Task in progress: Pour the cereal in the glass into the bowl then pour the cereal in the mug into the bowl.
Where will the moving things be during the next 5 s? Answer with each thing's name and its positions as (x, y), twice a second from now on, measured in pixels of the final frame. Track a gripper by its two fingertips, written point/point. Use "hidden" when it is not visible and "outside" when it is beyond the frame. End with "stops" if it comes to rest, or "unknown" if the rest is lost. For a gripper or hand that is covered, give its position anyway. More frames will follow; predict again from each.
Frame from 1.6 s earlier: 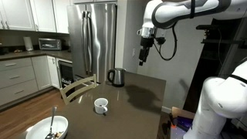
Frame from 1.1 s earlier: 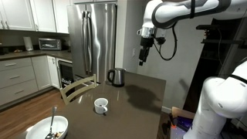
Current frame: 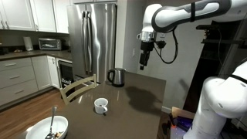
gripper: (145, 66)/(142, 70) (148, 87)/(143, 91) (141, 112)/(130, 115) (127, 134)/(113, 131) outside/(106, 135) outside/(101, 137) outside outside outside outside outside

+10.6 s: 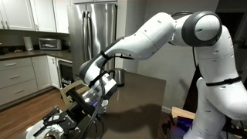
clear drinking glass: (48, 136) (48, 135) (47, 134) (47, 134) (49, 131) (59, 119) (59, 117) (59, 117) (58, 120) (56, 120) (53, 114)
gripper: outside/(35, 137) outside/(35, 137) outside/(31, 133) outside/(32, 135) outside/(34, 136) (63, 126)/(50, 118) (64, 122)/(50, 115) (64, 123)/(50, 115) (64, 126)/(49, 119) (61, 126)/(45, 121) (59, 118)/(44, 113)

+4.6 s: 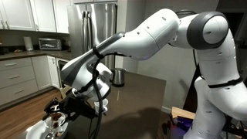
clear drinking glass: (55, 119) (52, 113) (46, 114) (39, 109) (39, 105) (39, 101) (40, 97) (38, 95) (44, 103) (46, 104) (47, 106)
gripper: (60, 124)/(44, 119) (58, 118)/(43, 113) (51, 120)/(35, 115) (46, 114)/(28, 110) (44, 110)/(26, 107) (46, 104)/(28, 100) (48, 101)/(30, 97) (45, 99)/(26, 95) (52, 107)/(34, 104) (53, 108)/(35, 105) (55, 111)/(37, 108)

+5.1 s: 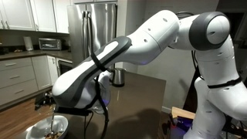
clear drinking glass: (47, 106) (46, 102) (45, 100) (45, 99) (45, 99) (48, 111) (50, 111) (43, 104) (36, 96) (33, 89) (31, 84)
gripper: (54, 111)/(37, 108) (52, 110)/(33, 108) (51, 103)/(33, 99) (47, 98)/(28, 93) (53, 102)/(34, 99) (56, 116)/(38, 114) (58, 115)/(40, 113) (49, 110)/(30, 108) (44, 103)/(23, 101) (40, 93)/(17, 90) (40, 91)/(17, 90)

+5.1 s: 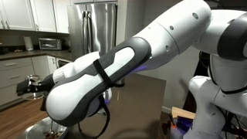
clear drinking glass: (34, 88) (37, 100) (36, 101) (39, 106) (43, 113) (41, 120) (43, 128) (49, 133) (54, 137) hidden hidden
gripper: (42, 95)/(20, 94) (47, 106)/(26, 104) (43, 109)/(23, 101) (43, 116)/(26, 104) (47, 123)/(31, 110) (45, 131)/(27, 118) (49, 137)/(31, 126) outside/(38, 136) outside outside outside

